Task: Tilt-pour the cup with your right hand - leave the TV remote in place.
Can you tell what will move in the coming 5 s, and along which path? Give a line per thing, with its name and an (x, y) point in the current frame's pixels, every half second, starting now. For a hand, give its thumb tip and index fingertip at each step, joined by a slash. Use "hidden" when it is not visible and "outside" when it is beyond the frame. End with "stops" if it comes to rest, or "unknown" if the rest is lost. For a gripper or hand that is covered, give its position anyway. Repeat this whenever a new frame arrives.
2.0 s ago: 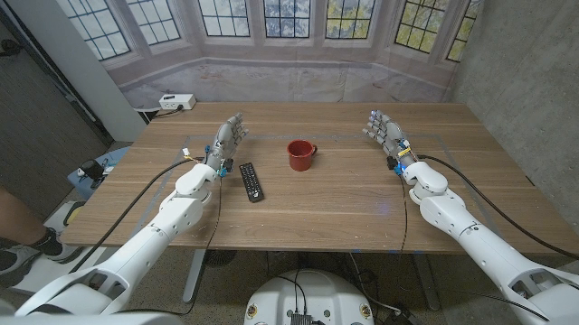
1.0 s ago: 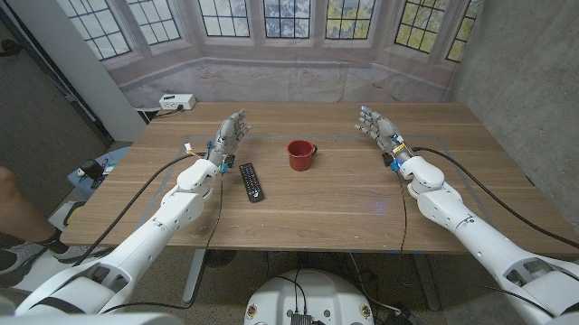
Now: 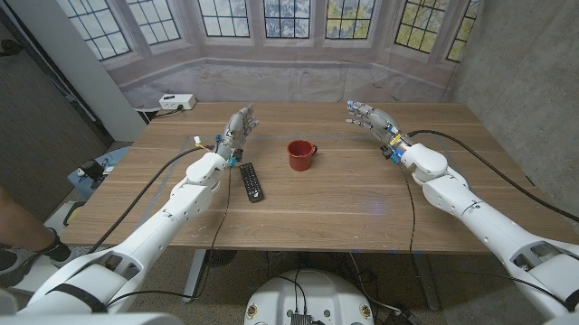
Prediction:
left robot hand: (259, 121)/(252, 105) (259, 122)/(252, 105) (259, 125)/(252, 107) (259, 126)/(252, 107) (258, 127)/(250, 109) (255, 129)/(248, 111) (253, 131)/(247, 113) stops
right robot hand: (346, 120)/(348, 103) (339, 123)/(338, 105) (335, 126)/(333, 109) (334, 132)/(330, 115) (332, 136)/(328, 120) (330, 138)/(326, 124) (327, 140)/(322, 125) (323, 141)/(318, 128) (319, 143)/(313, 131) (315, 144)/(309, 133) (314, 144)/(308, 135)

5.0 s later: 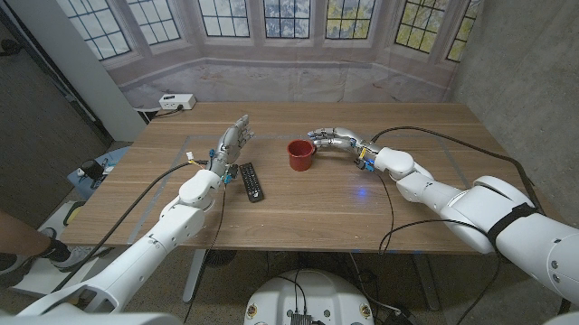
robot's right hand: (310, 139) (310, 141) (310, 144) (309, 145) (307, 146) (306, 147) (306, 148) stops

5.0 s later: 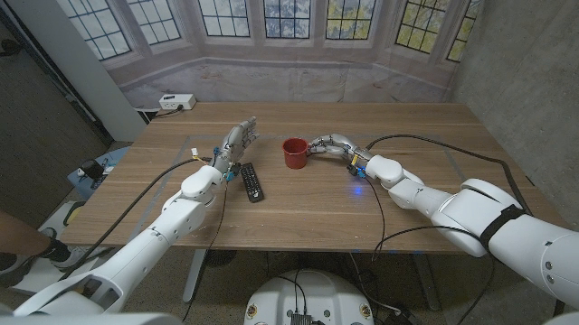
red cup: (296, 153) (298, 152) (301, 151) (304, 151) (306, 150) (310, 148) (312, 146) (315, 142) (318, 139) (321, 138) (324, 138)
right robot hand: (308, 151)/(308, 145) (310, 149)/(309, 144) (312, 147)/(311, 142) (313, 145)/(311, 140) (315, 143)/(312, 138) (318, 141)/(314, 136) (320, 138)/(316, 133) (323, 135)/(320, 130) (327, 132)/(323, 126) (329, 130)/(326, 125) (331, 129)/(328, 125)

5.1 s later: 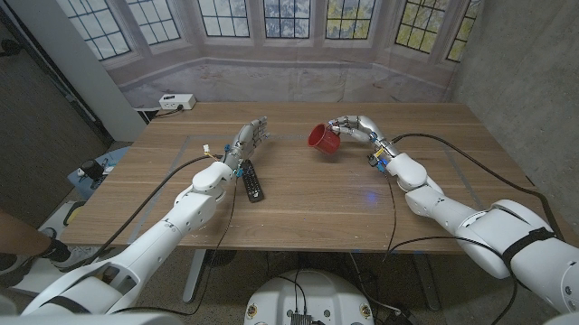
red cup: (325, 138) (327, 139) (329, 140) (331, 141) (334, 142) (337, 144) (339, 145) (341, 146) (343, 147) (342, 146) (339, 143)
right robot hand: (331, 129)/(328, 125) (332, 130)/(329, 125) (333, 131)/(330, 126) (335, 131)/(331, 127) (337, 132)/(333, 127) (338, 133)/(335, 129) (340, 134)/(336, 130) (341, 135)/(337, 132) (342, 135)/(337, 133) (342, 134)/(337, 132) (341, 131)/(337, 128)

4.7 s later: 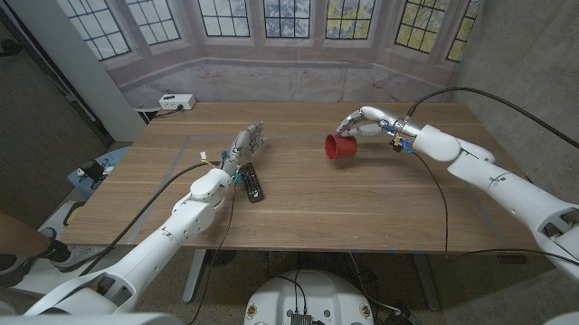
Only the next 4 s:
red cup: (341, 145) (338, 141) (334, 138) (327, 135) (322, 132) (317, 128) (312, 125) stops
left robot hand: (266, 139)/(262, 122) (265, 139)/(261, 122) (261, 139)/(258, 122) (257, 139)/(253, 123) (254, 141)/(250, 125) (251, 144)/(247, 127) (248, 146)/(243, 129) stops
right robot hand: (342, 134)/(337, 131) (340, 129)/(337, 125) (337, 126)/(334, 122) (333, 122)/(329, 117) (329, 119)/(326, 114) (326, 116)/(323, 111) (322, 113)/(319, 108) stops

